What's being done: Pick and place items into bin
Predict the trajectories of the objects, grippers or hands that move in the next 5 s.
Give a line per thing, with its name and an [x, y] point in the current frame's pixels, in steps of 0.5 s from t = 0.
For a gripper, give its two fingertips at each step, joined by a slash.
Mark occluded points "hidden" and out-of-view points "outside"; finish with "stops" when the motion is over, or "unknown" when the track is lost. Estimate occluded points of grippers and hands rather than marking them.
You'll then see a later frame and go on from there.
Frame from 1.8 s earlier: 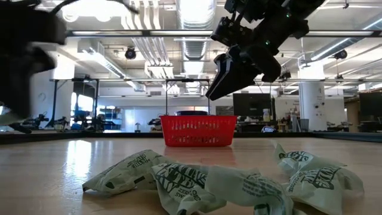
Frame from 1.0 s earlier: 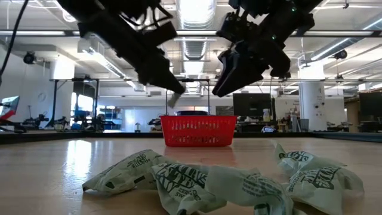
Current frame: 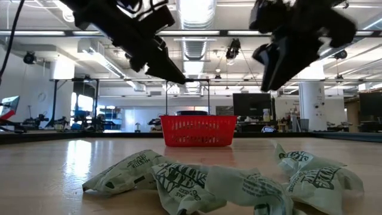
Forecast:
green sweetener packet: hidden hidden hidden hidden hidden hidden hidden [261, 72] [221, 80] [211, 95] hidden
robot's left gripper: [184, 80]/[184, 83] [180, 79]/[180, 82] [180, 78]/[180, 81] [180, 79]/[180, 82] [180, 79]/[180, 82] [180, 79]/[180, 82] [180, 75]/[180, 78] [158, 69]/[155, 71] [118, 67]/[111, 65] [93, 61]/[79, 56] [80, 63]/[66, 54]
robot's right gripper: [271, 91]/[264, 93] outside/[380, 65] outside outside outside outside [325, 87]/[325, 87] [253, 69]/[253, 69] [208, 72]/[208, 72] [204, 101]/[204, 101] [202, 104]/[202, 104]

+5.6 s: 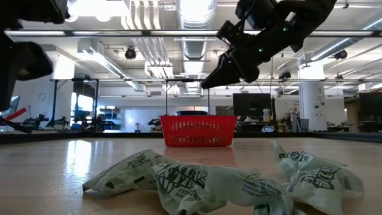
green sweetener packet: hidden hidden hidden hidden hidden [192, 81] [193, 93] hidden hidden hidden hidden
robot's left gripper: outside outside outside outside [149, 69]/[149, 70] [190, 86]/[190, 87] [193, 96]/[192, 96] [194, 93]/[192, 98] [190, 96]/[188, 101] [183, 101]/[181, 106] [184, 99]/[182, 103]
robot's right gripper: [202, 88]/[201, 86] [203, 86]/[203, 85] [204, 87]/[204, 86] [205, 87]/[204, 86] [236, 79]/[233, 80] [288, 48]/[281, 53] [304, 51]/[296, 56] [307, 63]/[299, 67] [377, 73]/[362, 80] outside outside

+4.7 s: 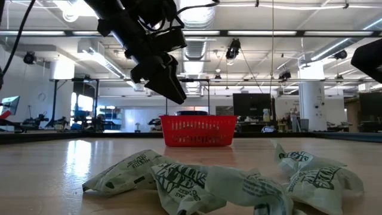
green sweetener packet: hidden hidden hidden [297, 96] [246, 90] [215, 94] hidden hidden hidden hidden hidden
robot's left gripper: [184, 99]/[182, 103] [183, 99]/[181, 103] [181, 101]/[179, 104] [168, 61]/[162, 58] [118, 42]/[107, 36] [83, 65]/[65, 61] [39, 83]/[11, 74] outside outside outside outside
robot's right gripper: outside outside outside [310, 104]/[310, 104] [238, 86]/[238, 86] [209, 96]/[209, 96] [204, 97]/[203, 95] stops

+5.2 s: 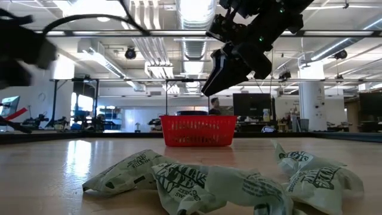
green sweetener packet: hidden [124, 103] [186, 96] hidden hidden hidden hidden hidden hidden hidden hidden
robot's left gripper: outside [126, 105]/[126, 106] [187, 98]/[187, 99] [195, 100]/[194, 102] [184, 101]/[182, 105] [163, 88]/[160, 91] [160, 86]/[158, 88] [160, 87]/[157, 89] [160, 87]/[157, 89] [160, 86]/[157, 88] [155, 62]/[153, 62]
robot's right gripper: [205, 95]/[203, 93] [229, 97]/[226, 96] [262, 86]/[257, 87] [290, 96]/[285, 97] [311, 88]/[302, 93] outside outside outside outside outside [290, 98]/[290, 98]

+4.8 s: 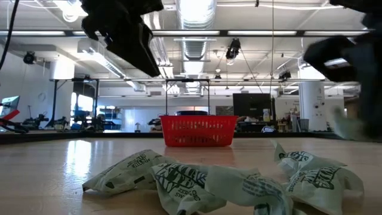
green sweetener packet: [353, 127] [229, 75] [202, 89] hidden hidden hidden hidden hidden hidden hidden hidden
robot's left gripper: [158, 76]/[156, 76] [148, 43]/[143, 41] [140, 37]/[134, 36] [137, 41]/[132, 40] [51, 72]/[40, 69] outside outside outside outside outside [51, 97]/[50, 98]
robot's right gripper: [370, 139]/[369, 139] [236, 81]/[236, 81] [207, 93]/[207, 93] [206, 97]/[208, 96] [212, 85]/[210, 83] [231, 44]/[225, 45] outside outside outside outside outside

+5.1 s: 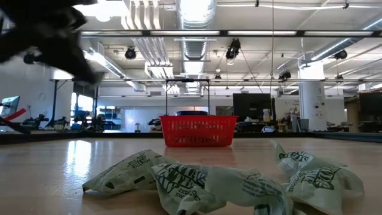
green sweetener packet: [93, 80] [156, 83] [185, 91] [190, 103] [195, 115] stops
green sweetener packet: [304, 161] [304, 161] [304, 161] [304, 161] [304, 161] [304, 161] [303, 161] [296, 161] [292, 161] stops
robot's left gripper: [93, 81]/[92, 82] [177, 77]/[177, 77] [182, 92]/[182, 92] [178, 94]/[178, 98] [146, 73]/[143, 74] [97, 90]/[89, 89] [90, 94]/[81, 92] stops
robot's right gripper: outside outside outside outside outside/[325, 5] [336, 43]/[309, 54] [312, 125]/[279, 124] [311, 155]/[278, 150] [306, 152]/[270, 150] [296, 146]/[261, 145] [281, 140]/[250, 140]

